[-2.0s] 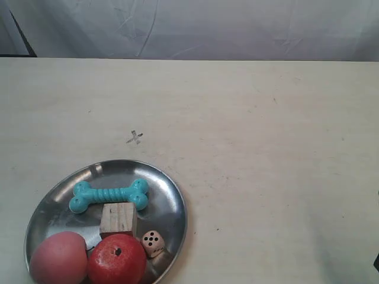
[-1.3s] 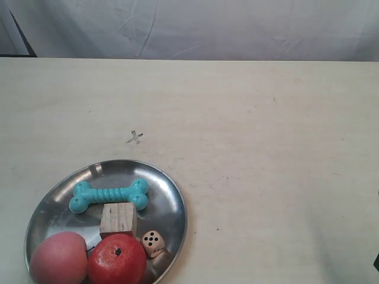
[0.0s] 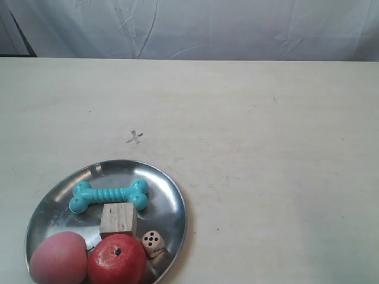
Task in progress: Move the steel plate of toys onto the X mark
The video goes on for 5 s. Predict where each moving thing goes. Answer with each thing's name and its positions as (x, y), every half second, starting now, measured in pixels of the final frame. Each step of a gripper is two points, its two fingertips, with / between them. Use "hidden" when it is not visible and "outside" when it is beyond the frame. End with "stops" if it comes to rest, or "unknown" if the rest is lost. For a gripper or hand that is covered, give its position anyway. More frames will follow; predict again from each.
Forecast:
robot's left gripper: outside outside outside outside (23, 176)/(34, 176) (20, 203)/(44, 202) (26, 220)/(51, 217) (32, 228)/(57, 223) (34, 232)/(59, 225) stops
robot's right gripper: outside outside (290, 22)/(290, 22) (253, 153)/(253, 153) (279, 178)/(281, 178) (214, 236)/(241, 245) (188, 221)/(214, 231) (189, 216)/(214, 226) (175, 225)/(202, 232) (170, 228)/(196, 238) (166, 225)/(192, 236)

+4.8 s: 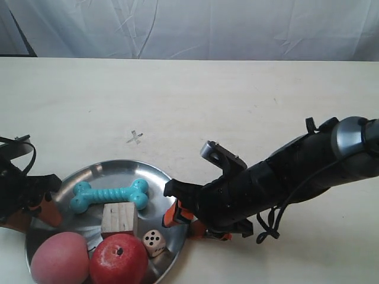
round steel plate of toys: (107, 225) (111, 225) (108, 218) (106, 211) (104, 204) (124, 138) (139, 141) (143, 144) (142, 147) stops
robot's left gripper: (35, 232)/(60, 224) (40, 229)/(64, 222) (52, 218)/(56, 217) (54, 215)/(57, 214) (43, 190)/(45, 190) (60, 135)/(63, 134) (84, 145)/(88, 144) (86, 149)/(90, 148) (75, 154)/(93, 151) (61, 147)/(79, 146) outside
robot's right gripper: (167, 226)/(193, 237) (167, 225)/(189, 235) (183, 231)/(184, 231) (181, 231)/(183, 232) (168, 213)/(171, 214) (182, 132)/(183, 133) (193, 138)/(194, 139) (192, 142)/(203, 146) (189, 141)/(204, 146) (208, 136)/(227, 143) outside

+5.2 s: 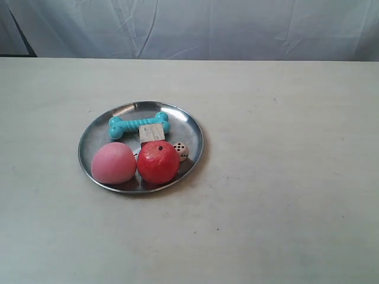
robot's right gripper: outside (364, 108)/(364, 108) (366, 108)/(366, 108) outside outside outside outside stops

